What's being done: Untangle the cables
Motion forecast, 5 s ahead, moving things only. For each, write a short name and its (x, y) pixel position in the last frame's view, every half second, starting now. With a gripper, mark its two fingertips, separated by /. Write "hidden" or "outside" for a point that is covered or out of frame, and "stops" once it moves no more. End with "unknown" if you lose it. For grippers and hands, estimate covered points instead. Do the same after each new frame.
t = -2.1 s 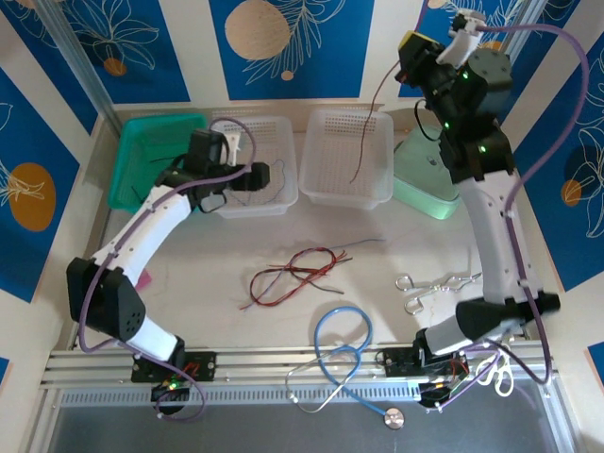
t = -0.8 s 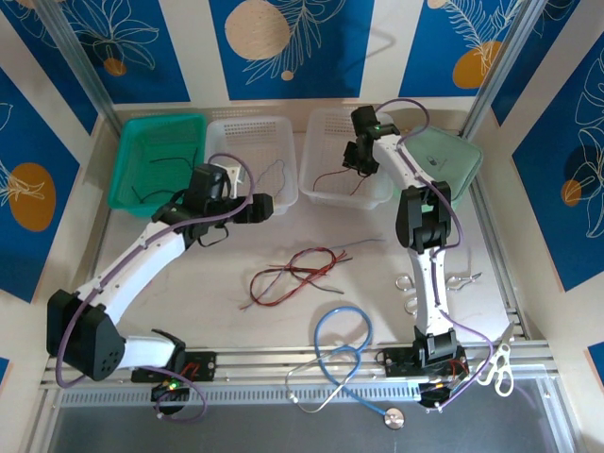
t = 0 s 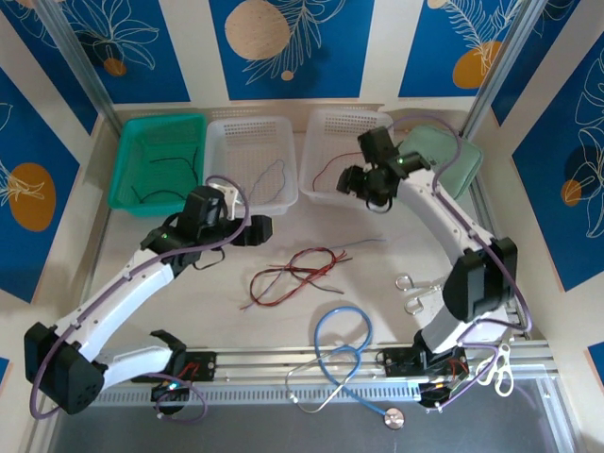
thin blue wire: (308, 262) (308, 262) (308, 262) (308, 262) (308, 261) (309, 258) (310, 254) (314, 237) (320, 214) (325, 191) (325, 187)
red wire: (302, 272) (302, 272) (302, 272) (302, 272) (302, 270) (303, 268) (304, 266) (308, 251) (313, 231) (320, 210) (310, 209)
robot's left gripper: (239, 223)/(269, 224) (244, 219)/(276, 225) (250, 221)/(280, 230) (250, 220)/(280, 230) (251, 220)/(281, 230) (252, 214)/(281, 224) (275, 214)/(301, 231) (284, 193)/(310, 208) (287, 180)/(314, 193) (271, 164)/(290, 160) (279, 173)/(294, 165)
robot's right gripper: (347, 188)/(368, 195) (351, 238)/(370, 248) (348, 245)/(359, 255) (352, 242)/(358, 249) (351, 239)/(356, 245) (355, 243)/(355, 243) (356, 224)/(356, 224) (340, 186)/(340, 186) (329, 165)/(329, 165) (332, 154)/(332, 154) (324, 153)/(324, 153)

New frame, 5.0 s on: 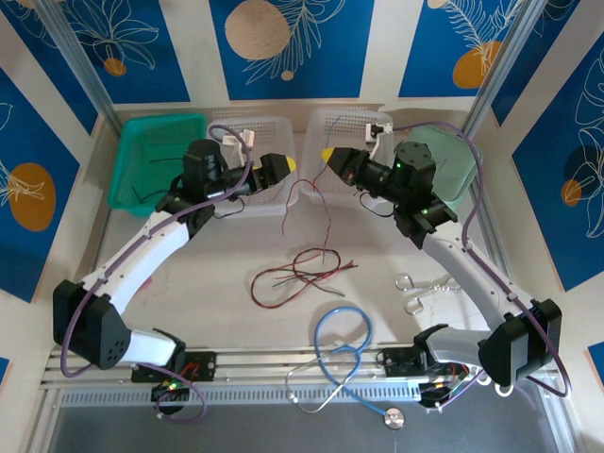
thin blue wire: (325, 187) (323, 187) (317, 187) (315, 186) (310, 185) (304, 184) (298, 181) (292, 176) (286, 171) (283, 163) (270, 165)
red wire: (310, 209) (315, 208) (305, 206) (301, 205) (300, 204) (299, 202) (299, 202) (300, 202) (301, 203) (326, 193) (346, 182)
robot's left gripper: (279, 173)/(294, 165) (291, 176)/(309, 182) (306, 169)/(318, 175) (313, 174)/(313, 174) (305, 164)/(305, 164) (301, 157)/(301, 157) (304, 153)/(304, 153) (304, 151)/(304, 151) (294, 152)/(294, 152) (281, 148)/(281, 148) (270, 154)/(271, 154)
robot's right gripper: (324, 153)/(324, 153) (319, 156)/(319, 156) (312, 158)/(312, 158) (310, 152)/(312, 154) (329, 164)/(339, 165) (286, 218)/(300, 204) (269, 214)/(291, 196) (270, 187)/(287, 177) (278, 189)/(279, 189) (325, 201)/(326, 201) (393, 185)/(394, 185)

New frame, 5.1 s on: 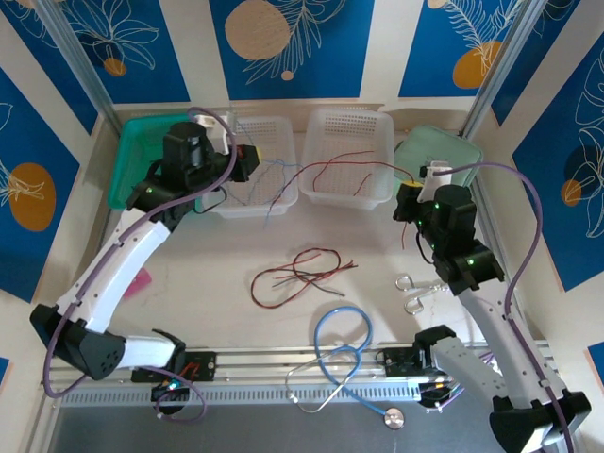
thin blue wire: (267, 166) (259, 178) (230, 182) (242, 184) (259, 160) (267, 132) (274, 143) (238, 100) (250, 151) (252, 174) (256, 169)
red wire: (349, 180) (375, 184) (431, 187) (457, 195) (451, 194) (441, 189) (447, 179) (446, 181) (449, 184) (441, 172) (412, 155)
robot's left gripper: (257, 152)/(258, 152) (228, 164)/(229, 164) (209, 168)/(210, 168) (218, 154)/(218, 154) (224, 86)/(224, 86) (237, 85)/(237, 85) (257, 126)/(258, 126) (231, 52)/(231, 52) (246, 126)/(246, 126) (254, 179)/(259, 179) (226, 147)/(253, 150)
robot's right gripper: (407, 184)/(407, 184) (441, 186)/(442, 186) (469, 189)/(470, 190) (462, 187)/(463, 188) (458, 180)/(458, 180) (444, 177)/(444, 177) (464, 161)/(464, 161) (454, 168)/(454, 168) (455, 170)/(455, 170) (451, 156)/(451, 156) (420, 136)/(420, 136)

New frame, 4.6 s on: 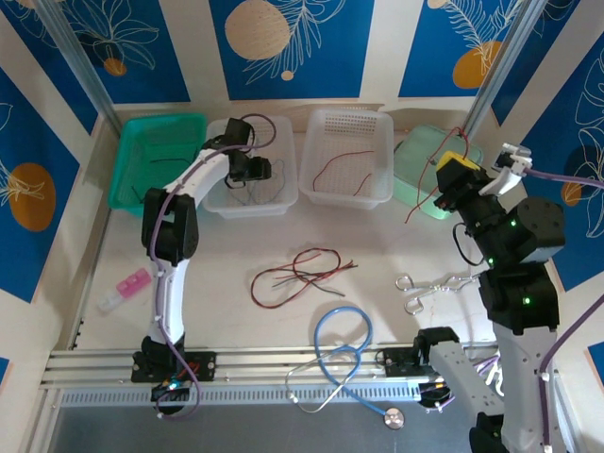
red wire: (439, 169) (406, 151) (374, 127) (357, 144) (351, 158) stops
robot's left gripper: (249, 176)/(265, 175) (222, 142)/(250, 145) (222, 181)/(249, 180) (221, 208)/(246, 204) (220, 217)/(244, 213) (218, 225)/(242, 221) (222, 229)/(245, 225) (237, 249)/(260, 248) (241, 254)/(264, 252) stops
robot's right gripper: (447, 153)/(448, 153) (410, 129)/(410, 129) (374, 97)/(374, 97) (358, 127)/(358, 128) (350, 166)/(350, 166) (346, 148)/(364, 151) (344, 141)/(375, 143) (347, 246)/(369, 251) (343, 265)/(357, 274) (338, 268)/(345, 273) (335, 268)/(338, 271)

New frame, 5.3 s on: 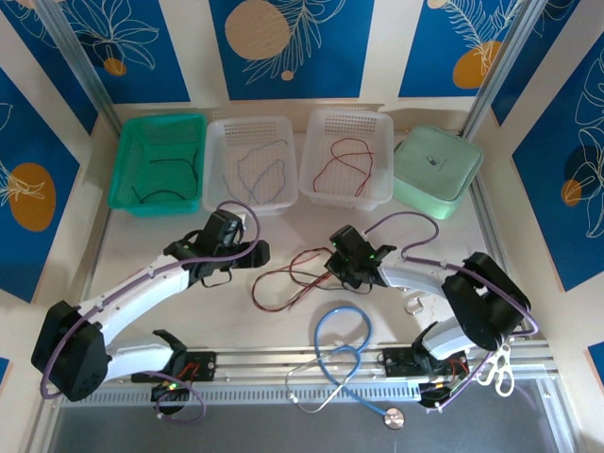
red wire: (316, 281) (321, 250) (319, 215) (330, 198) (333, 198) (331, 210) (328, 223) (326, 223) (326, 223) (326, 226) (330, 219)
black wire: (313, 285) (319, 258) (316, 229) (328, 212) (332, 212) (330, 223) (328, 235) (326, 233) (324, 232) (324, 233) (316, 229)
red and black wire pair: (293, 280) (293, 274) (292, 266) (303, 272) (308, 275) stops
robot's left gripper: (243, 253)/(265, 252) (258, 238)/(280, 237) (268, 223)/(289, 221) (268, 222)/(289, 221) (271, 210)/(293, 209) (271, 211)/(293, 211) (283, 204)/(302, 204) (301, 203)/(317, 196) (312, 206)/(321, 202) (316, 209)/(326, 204) (299, 193)/(299, 193)
robot's right gripper: (336, 268)/(336, 268) (336, 234)/(336, 234) (330, 189)/(330, 189) (344, 166)/(344, 166) (338, 161)/(338, 161) (328, 188)/(328, 188) (333, 184)/(333, 184) (326, 179)/(326, 179) (323, 181)/(323, 181) (324, 180)/(324, 180) (347, 177)/(347, 177)

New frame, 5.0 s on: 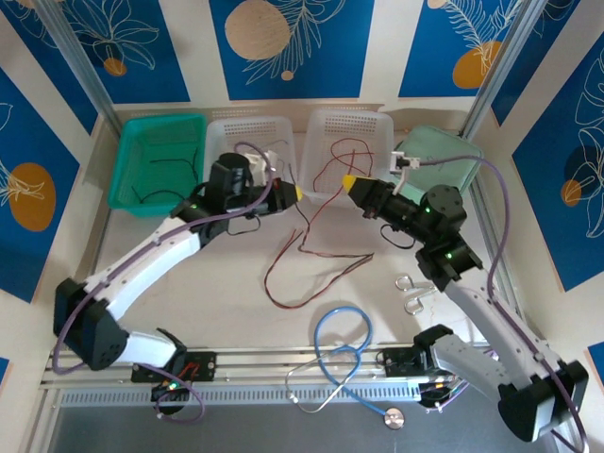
red wire: (330, 219) (343, 195) (342, 183) (348, 196) (394, 202) (482, 192) (431, 157) (391, 89) (364, 115) (348, 168) (344, 179)
black wire: (316, 229) (299, 193) (258, 178) (245, 201) (226, 208) (190, 213) (196, 238) (201, 242) stops
robot's left gripper: (299, 194)/(300, 194) (262, 163)/(262, 163) (216, 149)/(216, 149) (188, 169)/(188, 169) (156, 179)/(157, 179) (153, 176)/(154, 176) (158, 180)/(158, 180) (162, 188)/(162, 188) stops
robot's right gripper: (346, 177)/(346, 177) (384, 169)/(384, 169) (412, 170)/(412, 170) (442, 174)/(442, 174) (489, 182)/(489, 182) (506, 188)/(506, 188) (489, 103)/(489, 103) outside (368, 78)/(368, 78) (350, 158)/(350, 158) (363, 171)/(364, 171)

